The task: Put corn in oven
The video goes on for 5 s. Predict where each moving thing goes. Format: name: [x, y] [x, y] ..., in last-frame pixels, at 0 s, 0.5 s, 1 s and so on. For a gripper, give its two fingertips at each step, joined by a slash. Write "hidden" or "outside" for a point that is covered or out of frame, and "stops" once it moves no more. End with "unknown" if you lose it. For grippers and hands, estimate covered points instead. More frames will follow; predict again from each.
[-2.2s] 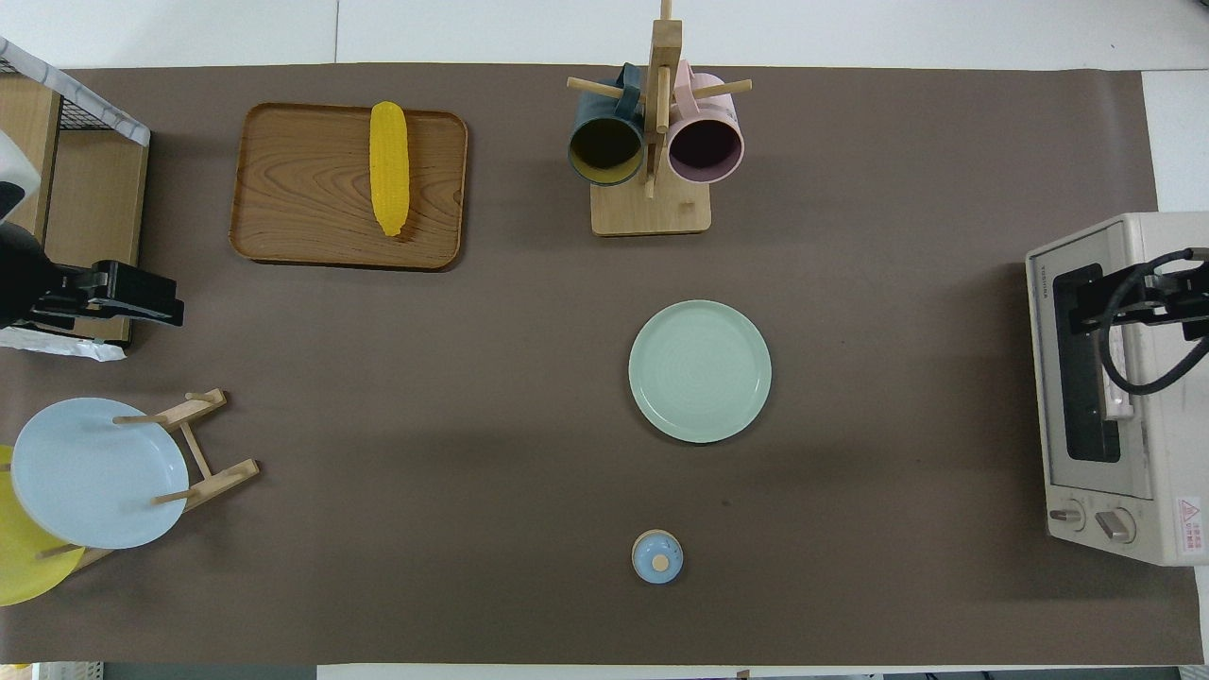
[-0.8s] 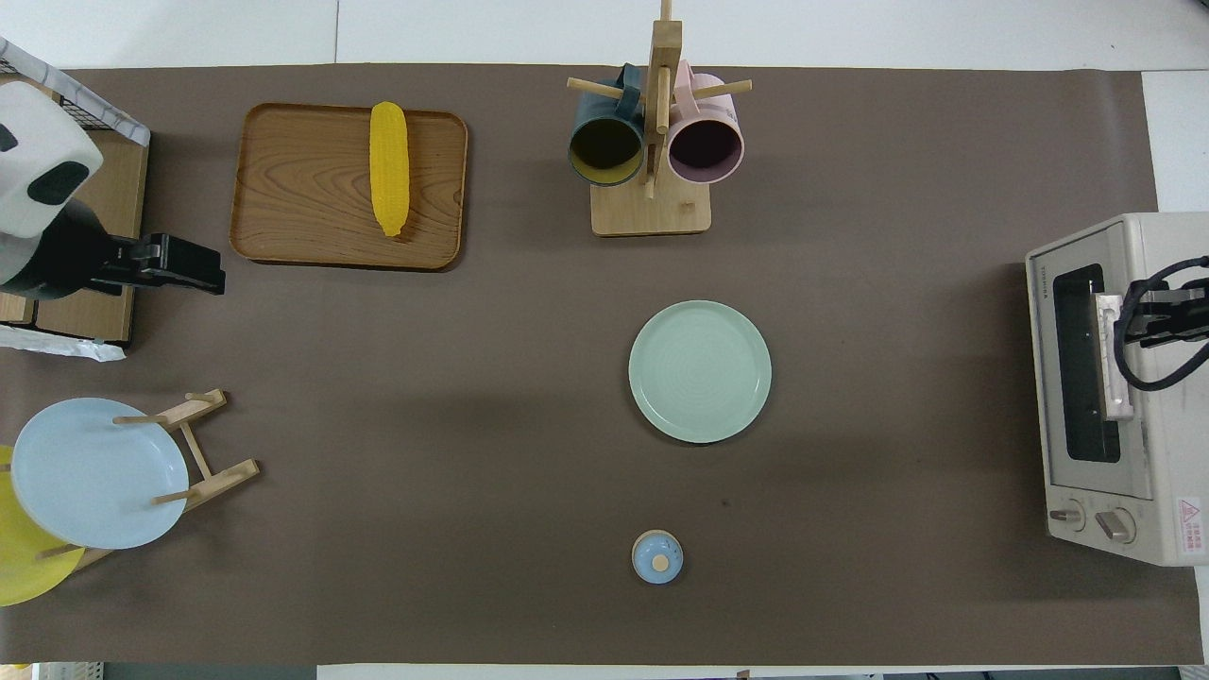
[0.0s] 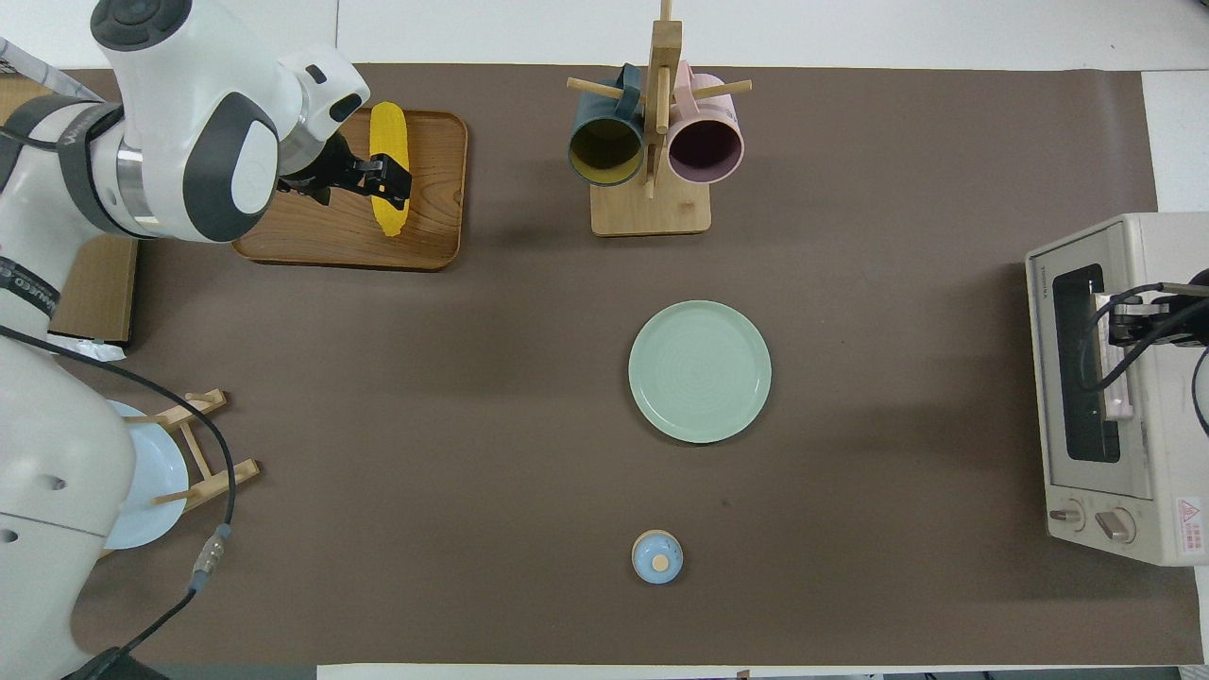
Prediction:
yellow corn cob: [389, 168] [389, 168] [389, 168] [386, 170] [376, 171] [432, 266] [571, 396] [652, 419] [687, 387] [693, 374] [691, 376]
oven door with glass window: [1090, 359] [1090, 359] [1090, 359] [1090, 359] [1085, 359] [1069, 360] [1037, 363] [1008, 366] [989, 368] stops
robot's left gripper: [398, 194]/[330, 191] [406, 171]/[341, 169] [412, 166]/[349, 163] [403, 169]/[359, 166] [396, 166]/[360, 165] [429, 258]/[384, 264] [624, 397]/[579, 407] [679, 391]/[637, 398] [711, 367]/[672, 375] [712, 361]/[675, 368] [718, 361]/[661, 370]
robot's right gripper: [1121, 335]/[1120, 335] [1144, 345]/[1143, 345] [1137, 345]/[1136, 344] [1119, 344]/[1118, 344] [1113, 344]/[1112, 344] [1068, 344]/[1067, 344] [991, 341]/[990, 341] [943, 339]/[942, 339] [910, 343]/[910, 343] [905, 335]/[905, 335] [893, 329]/[872, 324]

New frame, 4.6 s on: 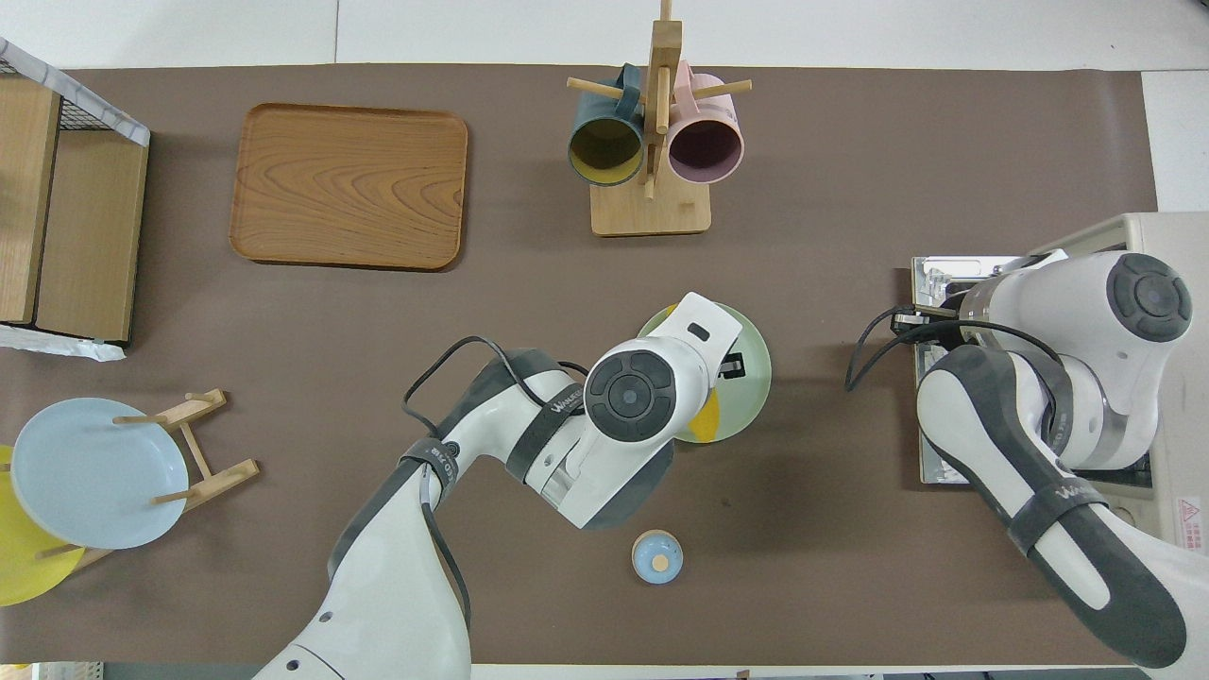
yellow corn cob: [691, 374] [691, 376] [691, 376] [691, 376] hidden [710, 372] [735, 361] [892, 335] [953, 340] [1041, 368] hidden
pale green plate: [699, 370] [699, 370] [699, 370] [699, 370] [699, 370] [704, 370] [723, 358] [873, 333] [934, 338] [1020, 370] hidden
robot's left gripper: [711, 362]/[674, 368] [719, 356]/[652, 367] [615, 309]/[539, 320] [396, 293]/[309, 298] [217, 324]/[116, 329] [191, 353]/[85, 360] [191, 307]/[87, 314] [190, 309]/[85, 316] [191, 309]/[84, 315] [191, 309]/[85, 315] [168, 309]/[63, 313]
robot's right gripper: [901, 333]/[901, 333] [888, 325]/[852, 317] [836, 313]/[765, 296] [680, 337]/[608, 321] [650, 337]/[613, 329] [657, 352]/[628, 346] [664, 341]/[663, 341] [797, 301]/[795, 301] [922, 322]/[920, 321] [987, 340]/[985, 340] [1010, 340]/[1008, 340]

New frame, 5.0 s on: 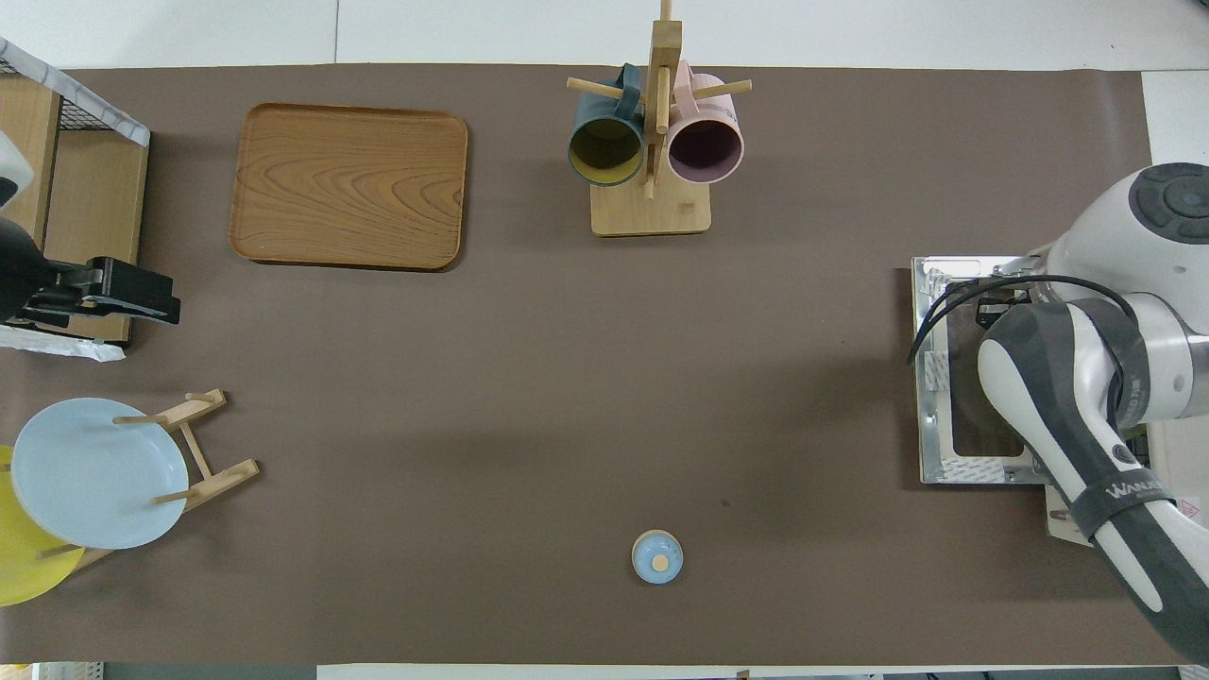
oven door with glass window: [980, 370] [980, 370] [980, 370] [980, 370] [980, 370] [980, 370] [980, 370] [984, 369] [1015, 365] [1066, 361] [1083, 359]
robot's right gripper: [1014, 341]/[1012, 340] [1016, 342]/[1013, 342] [1012, 342]/[995, 340] [984, 333]/[966, 331] [912, 356]/[911, 356] [897, 363]/[896, 363] [894, 370]/[893, 370] [910, 374]/[909, 373] [961, 359]/[961, 359] [1076, 354]/[1075, 354] [1134, 354]/[1133, 354]

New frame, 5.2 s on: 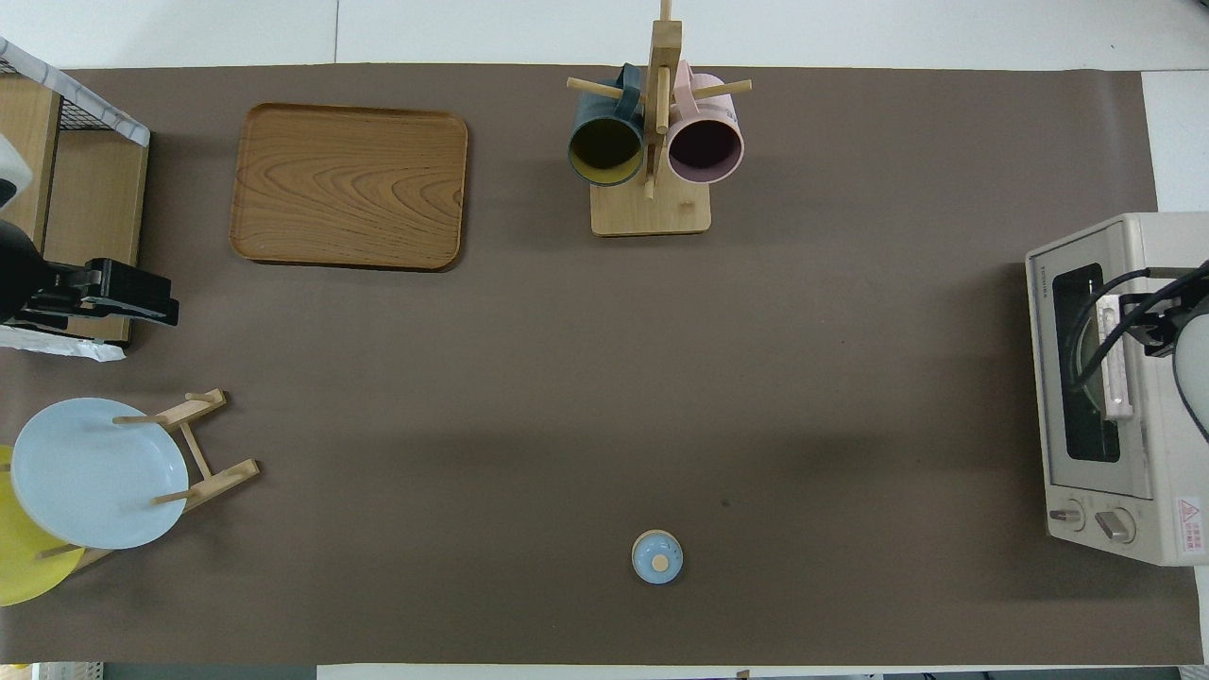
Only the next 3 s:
robot's right gripper: [1156, 345]/[1155, 345] [1156, 340]/[1149, 340] [1201, 344]/[1114, 334] outside/[1109, 324] stops

